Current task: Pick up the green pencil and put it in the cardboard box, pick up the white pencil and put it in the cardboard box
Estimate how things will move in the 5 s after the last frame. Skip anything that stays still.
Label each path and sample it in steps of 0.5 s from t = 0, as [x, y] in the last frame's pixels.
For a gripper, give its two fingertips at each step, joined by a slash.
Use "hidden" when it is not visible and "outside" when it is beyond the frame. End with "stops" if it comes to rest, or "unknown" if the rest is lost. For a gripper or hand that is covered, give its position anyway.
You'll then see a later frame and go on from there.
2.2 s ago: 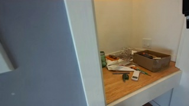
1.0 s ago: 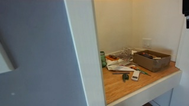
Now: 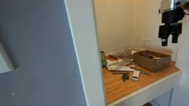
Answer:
gripper: [174, 43]/[165, 46] [162, 52]/[153, 55] [161, 53]/[152, 55] [160, 59]/[150, 62] [159, 64]/[149, 68] [154, 70]/[149, 71] [152, 71]/[149, 72] [151, 72]/[149, 73] [151, 73]/[148, 74] [150, 73]/[147, 74] [149, 74]/[146, 75]

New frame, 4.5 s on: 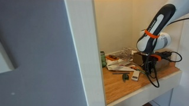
green pencil: [143, 72] [142, 71] [142, 69] [143, 66] [147, 58] [149, 53] [152, 49] [152, 49] [151, 49] [151, 52] [152, 54]
gripper: [150, 73]/[147, 74] [149, 74]/[146, 75] [148, 74]/[147, 74] [151, 69]/[150, 70] [155, 61]/[154, 62] [159, 55]/[158, 56] [159, 52]/[158, 53] [161, 49]/[160, 49] [158, 51]/[157, 52] [157, 54]/[157, 54] [159, 56]/[158, 56]

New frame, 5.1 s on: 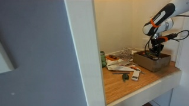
gripper: [159, 56]/[158, 56] [158, 56]/[156, 57] [159, 50]/[152, 53] [158, 48]/[151, 51] [154, 51]/[147, 53] [153, 51]/[146, 53] [153, 51]/[146, 54] [143, 54]/[137, 57] [140, 61]/[136, 63] [139, 65]/[137, 66] [138, 67]/[137, 68]

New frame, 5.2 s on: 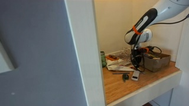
white pencil: [137, 70] [137, 70] [137, 70] [137, 70] [136, 67] [136, 64] [143, 53] [151, 48] [154, 47] [154, 47] [153, 48]
gripper: [138, 67]/[137, 68] [138, 68]/[136, 69] [137, 69]/[136, 70] [137, 70]/[136, 71] [136, 70]/[136, 70] [137, 63]/[136, 63] [144, 53]/[144, 54] [155, 48]/[154, 48] [157, 47]/[156, 48] [157, 47]/[156, 48] [156, 50]/[155, 50]

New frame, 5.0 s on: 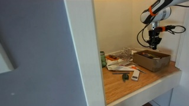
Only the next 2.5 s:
white pencil: [153, 48] [153, 51] [152, 53] [152, 56] stops
gripper: [156, 50]/[155, 50] [154, 53]/[153, 53] [153, 54]/[152, 54] [154, 55]/[153, 55] [155, 55]/[151, 55] [156, 49]/[147, 51]

